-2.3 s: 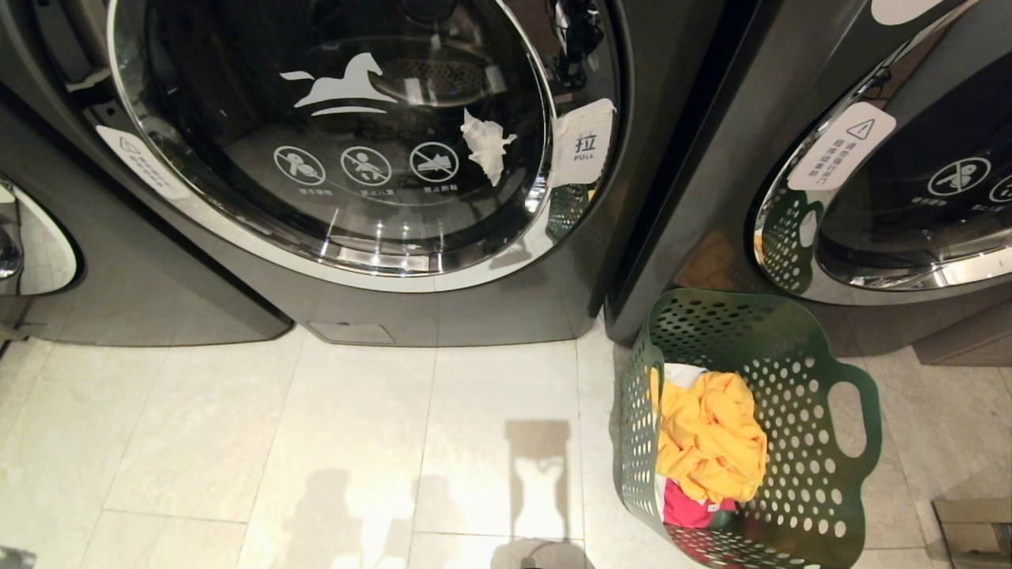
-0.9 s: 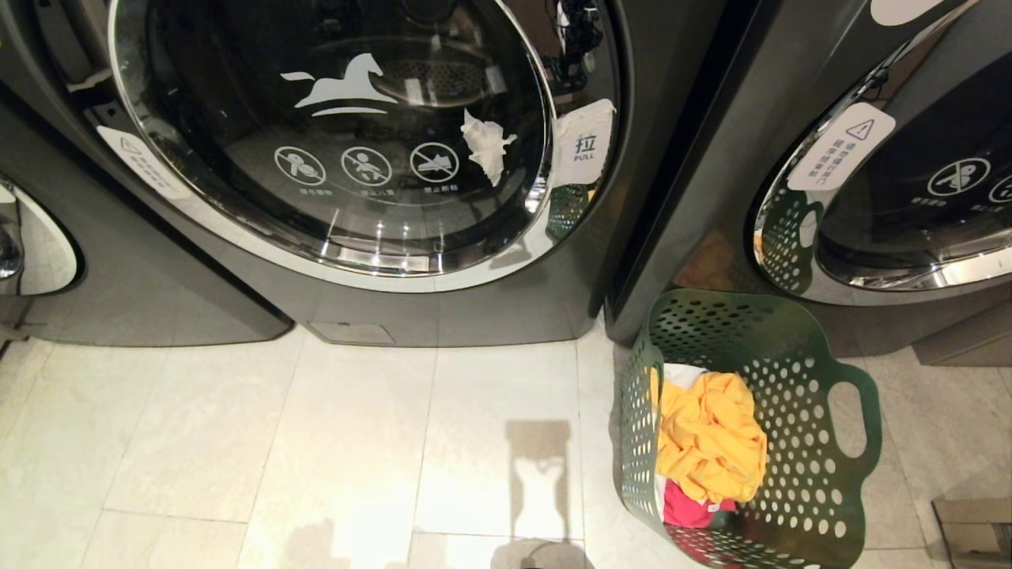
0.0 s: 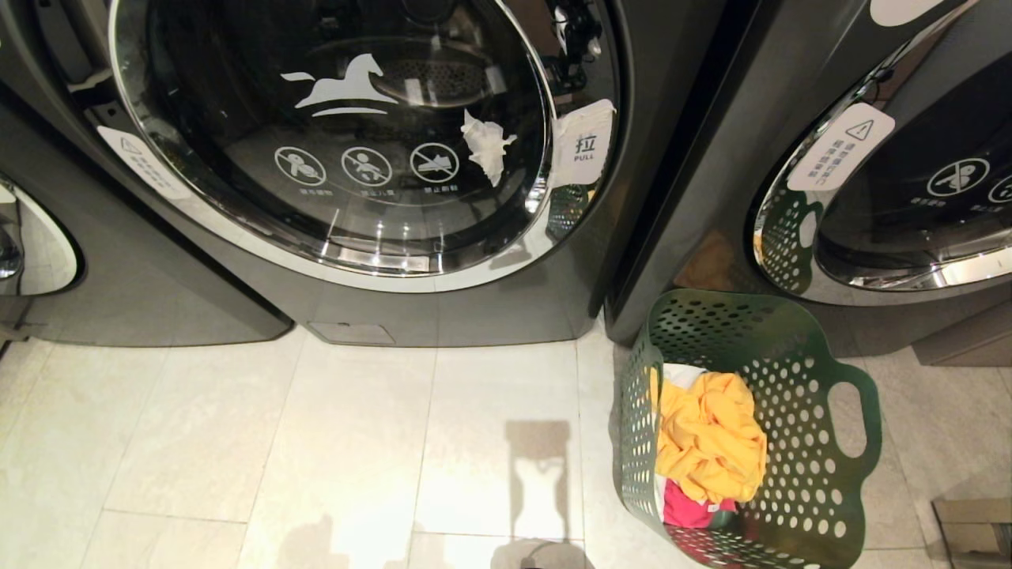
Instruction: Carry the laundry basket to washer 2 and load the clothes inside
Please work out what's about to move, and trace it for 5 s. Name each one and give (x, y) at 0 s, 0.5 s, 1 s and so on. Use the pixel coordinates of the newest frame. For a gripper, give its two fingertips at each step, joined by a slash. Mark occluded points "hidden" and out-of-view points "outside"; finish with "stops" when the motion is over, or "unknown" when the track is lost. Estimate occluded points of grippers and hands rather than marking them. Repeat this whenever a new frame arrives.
round glass washer door with chrome rim: (343, 90) (357, 113) (383, 155) (399, 190) (415, 226) (418, 232) (419, 234) (416, 234) (374, 232) (320, 232) (269, 234)

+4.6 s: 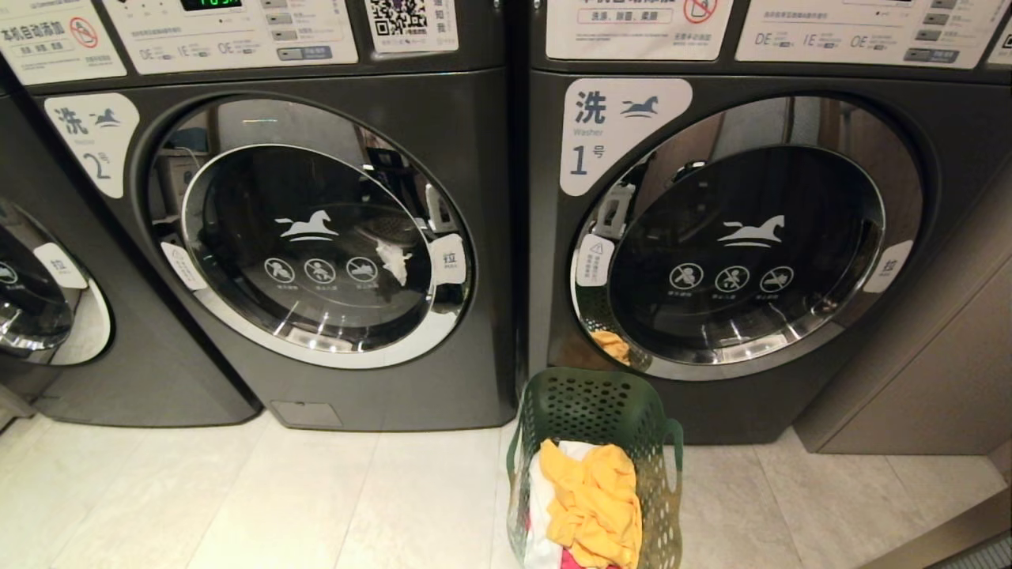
round glass washer door with chrome rim: (308, 232) (259, 234) (233, 237) (104, 284) (28, 324) stops
robot's left gripper: outside outside outside outside outside outside outside outside outside/(81, 370) (35, 421)/(103, 372) (98, 369)/(147, 370)

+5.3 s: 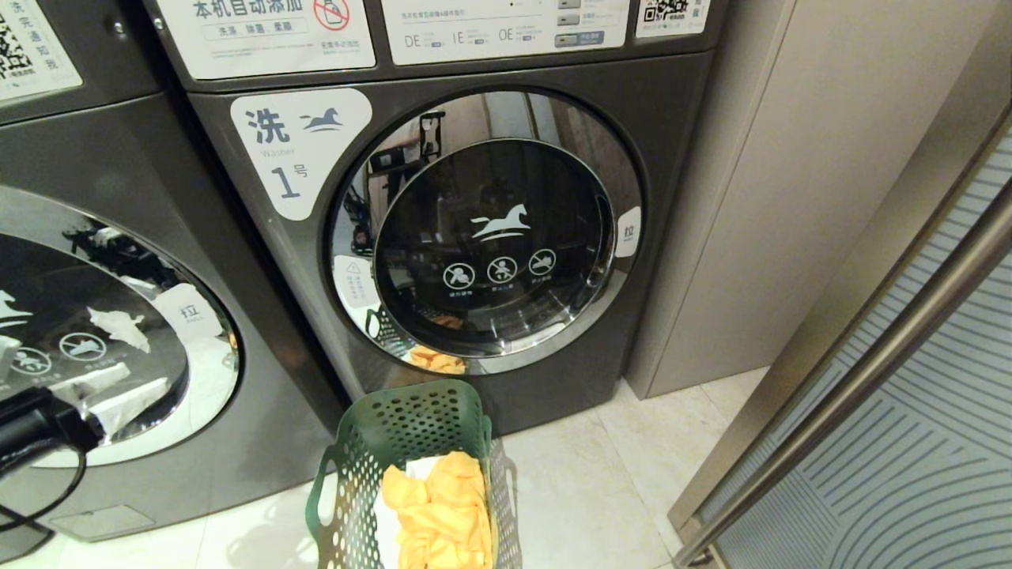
robot's left gripper: (128, 375)/(171, 391) (137, 373)/(177, 389) (160, 365)/(183, 383) (165, 353)/(189, 378) (162, 336)/(191, 361) (184, 325)/(211, 350) (192, 327)/(217, 351) (208, 322)/(229, 345) (219, 321)/(234, 347) (221, 327)/(226, 363) (221, 331)/(226, 369)

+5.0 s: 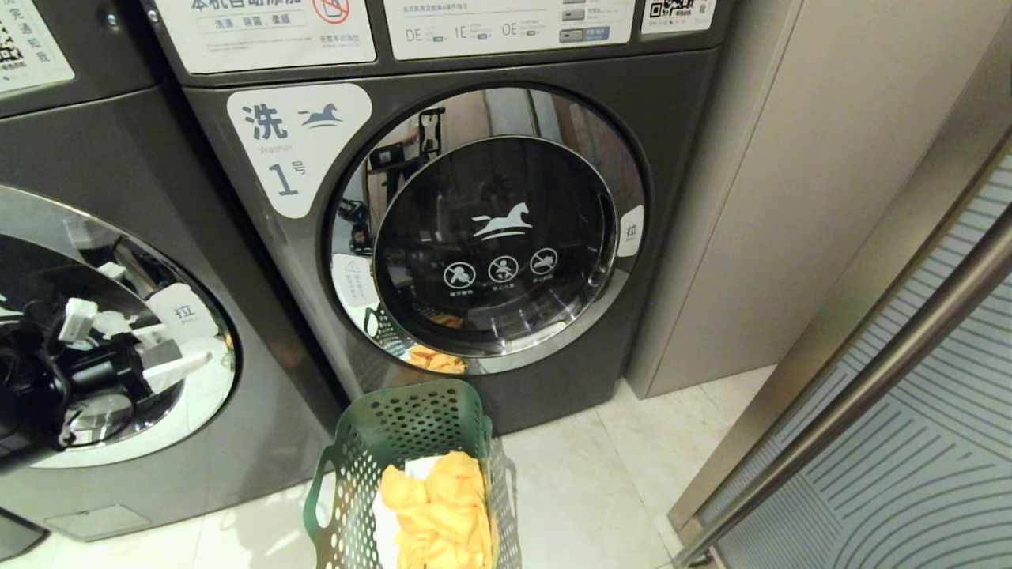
round glass washer door with chrome rim: (27, 326) (19, 334) (13, 341) (12, 376) (13, 431) (5, 490) hidden hidden hidden hidden hidden
robot's left gripper: (221, 331)/(226, 369) (203, 339)/(207, 378) (63, 358)/(83, 393) outside outside outside outside outside outside outside outside

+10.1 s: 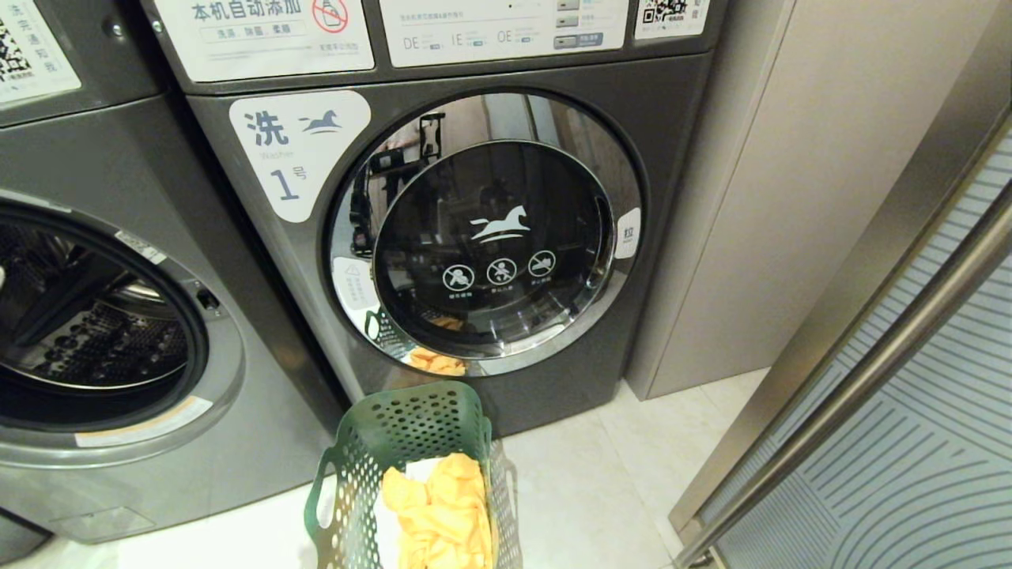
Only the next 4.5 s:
robot's left gripper: outside/(6, 278) (56, 396)/(103, 403) (73, 514)/(125, 533) outside outside outside outside outside outside outside

